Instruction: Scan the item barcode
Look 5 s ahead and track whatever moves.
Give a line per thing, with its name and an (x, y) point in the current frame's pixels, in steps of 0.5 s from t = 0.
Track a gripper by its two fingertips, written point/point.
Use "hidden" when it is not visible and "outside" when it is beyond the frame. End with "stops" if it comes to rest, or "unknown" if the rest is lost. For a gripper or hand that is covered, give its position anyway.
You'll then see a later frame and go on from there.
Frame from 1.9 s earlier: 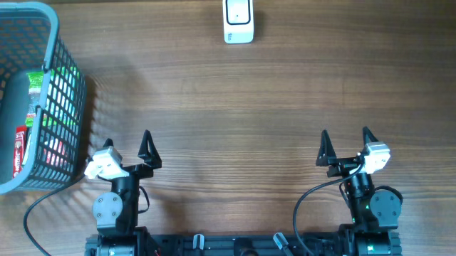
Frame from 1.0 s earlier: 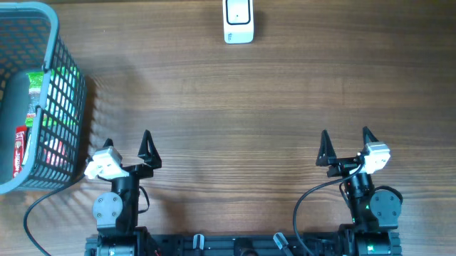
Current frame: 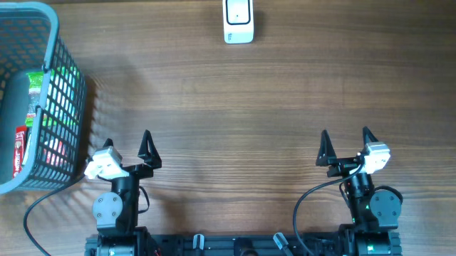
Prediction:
robot's left gripper: (112, 138)/(146, 131) (116, 137)/(149, 131) (126, 137)/(158, 134) (95, 131)/(137, 127) (49, 51)/(102, 38) outside outside (8, 97)/(38, 81) (30, 102)/(56, 88) (30, 97)/(54, 83) (37, 100)/(62, 89)

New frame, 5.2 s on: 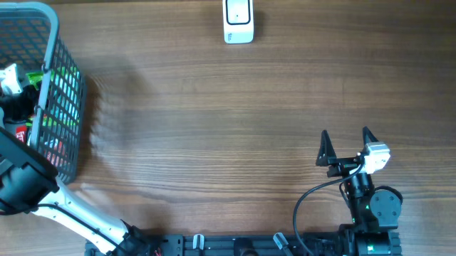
robot's left gripper: (41, 100)/(61, 91) (40, 99)/(53, 94) (31, 100)/(57, 88) (39, 103)/(64, 92) (47, 97)/(58, 94) (24, 98)/(41, 85) (39, 88)/(67, 78) (35, 90)/(67, 80) (41, 88)/(73, 82) (35, 90)/(61, 85) (17, 96)/(50, 83)

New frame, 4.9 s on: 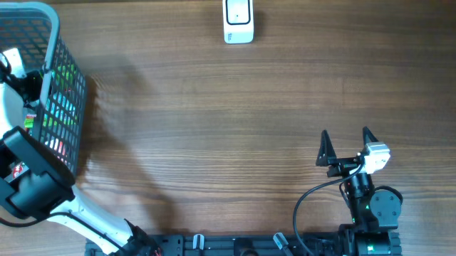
green snack bag: (50, 97) (50, 97) (50, 96) (46, 92) (18, 61) (64, 58) (170, 93) (276, 128) stops
light blue packet: (59, 99) (57, 101) (55, 102) (49, 98) (15, 75) (53, 72) (162, 96) (270, 120) (282, 129) stops
robot's left gripper: (17, 93)/(52, 82) (25, 101)/(55, 88) (37, 103)/(66, 93) (47, 92)/(49, 91) outside (78, 54)/(80, 53) (214, 90)/(216, 90) (274, 121)/(278, 120) (261, 118)/(290, 115) (183, 61)/(221, 55) outside/(1, 52)

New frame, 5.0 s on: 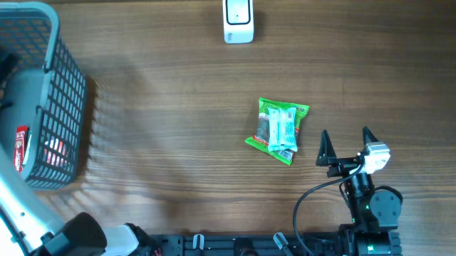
red stick sachet: (19, 151) (19, 151) (19, 151) (19, 151) (20, 151) (20, 151) hidden hidden (23, 144) hidden (144, 76)
slim green and white box: (28, 148) (28, 148) (28, 148) hidden hidden hidden hidden hidden (19, 115) (57, 72) (160, 89)
robot's left gripper: outside/(1, 52) (3, 141)/(34, 114) (5, 136)/(41, 117) (10, 157)/(42, 137) (9, 163)/(40, 142) (21, 158)/(38, 144) (30, 150)/(40, 139) (33, 144)/(37, 139) outside (25, 31)/(32, 27) (190, 87)/(195, 86)

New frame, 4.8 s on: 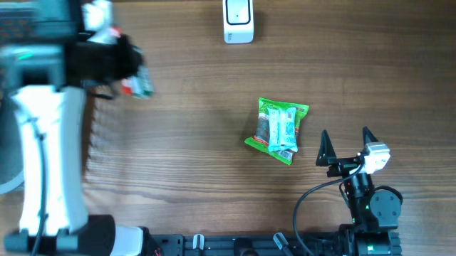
red stick sachet: (123, 60) (176, 100) (218, 132) stops
slim green and white box: (141, 74) (189, 112) (227, 143) stops
small red and white pack: hidden hidden (63, 149) (63, 149) (63, 149) (64, 149) (43, 130) (16, 108) (38, 99) (132, 111) (203, 107)
robot's left gripper: (138, 59)/(144, 58) (221, 130)/(226, 129) (201, 126)/(234, 123) (67, 40)/(109, 18) outside/(10, 93) (43, 157)/(64, 128) (55, 160)/(71, 134) (35, 138)/(46, 119) outside (107, 66)/(131, 53) (180, 118)/(203, 111)

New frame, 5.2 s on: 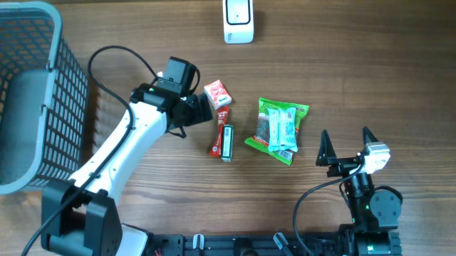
robot's left gripper: (173, 119)/(206, 110) (141, 89)/(178, 76) (43, 65)/(78, 38) (48, 70)/(79, 42) (56, 72)/(87, 46) (61, 77)/(93, 52) stops
robot's right gripper: (325, 131)/(362, 128) (325, 131)/(362, 128) (325, 131)/(362, 128) (325, 131)/(362, 128) (325, 131)/(362, 128) (325, 131)/(362, 128) (325, 131)/(362, 128) (316, 135)/(350, 126) (307, 110)/(339, 106) (271, 122)/(286, 120) (262, 135)/(279, 131)

